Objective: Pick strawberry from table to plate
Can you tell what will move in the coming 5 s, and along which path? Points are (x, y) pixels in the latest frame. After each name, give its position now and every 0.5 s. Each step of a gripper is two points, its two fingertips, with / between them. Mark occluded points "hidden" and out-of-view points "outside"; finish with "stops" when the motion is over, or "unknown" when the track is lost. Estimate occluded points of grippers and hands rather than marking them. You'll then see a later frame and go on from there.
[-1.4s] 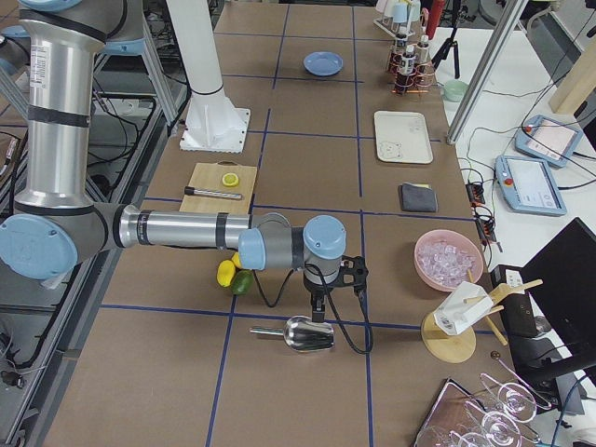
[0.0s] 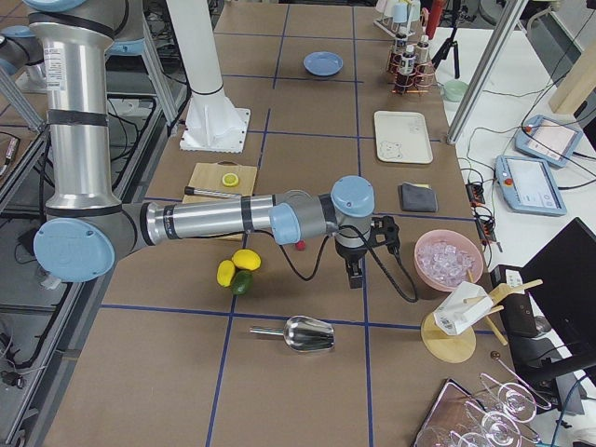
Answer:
blue plate: (323, 63) (323, 63) (323, 63) (323, 64) (323, 64) (323, 65) (322, 80) (321, 99) (319, 116) (316, 122) (312, 127)
robot's left gripper: outside/(335, 1) outside/(342, 1) (342, 21)/(334, 27) (332, 44)/(328, 49) (326, 54)/(323, 58) (324, 59)/(324, 59) (324, 58)/(324, 58) (334, 76)/(334, 76) (318, 109)/(318, 109) (314, 118)/(314, 119) (314, 119)/(314, 120)
robot's right gripper: (348, 253)/(353, 283) (357, 246)/(361, 276) (357, 243)/(361, 273) (355, 245)/(359, 275) stops

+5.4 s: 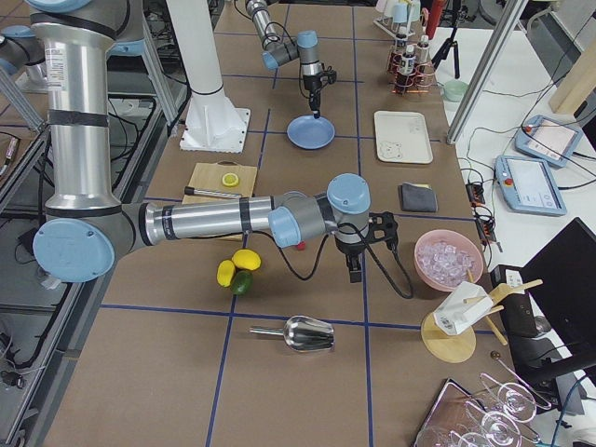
robot's left gripper: (314, 119)/(314, 120) (322, 105)/(319, 111) (354, 51)/(347, 62) outside/(356, 9) outside outside stops
robot's right gripper: (351, 247)/(355, 277) (353, 242)/(358, 272) (351, 222)/(360, 250) (343, 215)/(354, 242) (339, 213)/(349, 239) (331, 213)/(339, 238) (318, 217)/(322, 240) (305, 227)/(309, 247) (301, 233)/(305, 251) (301, 238)/(304, 252) (304, 239)/(305, 246)

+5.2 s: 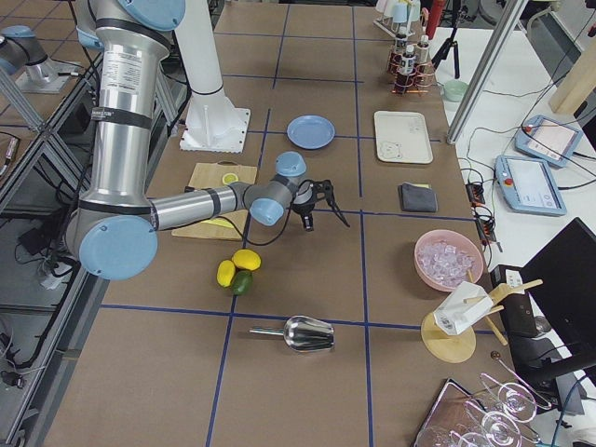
red strawberry: (308, 227) (317, 184) (322, 142) (319, 130) (314, 132) (311, 133) (310, 132) (310, 132) hidden hidden hidden
robot's right gripper: (309, 224)/(311, 232) (325, 163)/(326, 170) (325, 128)/(325, 134) (320, 128)/(319, 133) (315, 130)/(315, 135) (314, 132)/(313, 136) (312, 132)/(311, 137) (315, 123)/(313, 134) (340, 123)/(340, 137) (374, 178)/(385, 196) (367, 271)/(377, 296)

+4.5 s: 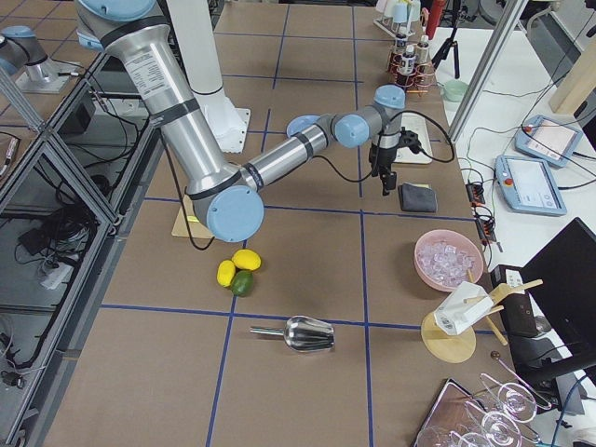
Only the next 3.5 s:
robot's right gripper: (374, 178)/(384, 195) (368, 270)/(377, 296) (347, 290)/(347, 324) (342, 293)/(341, 327) stops

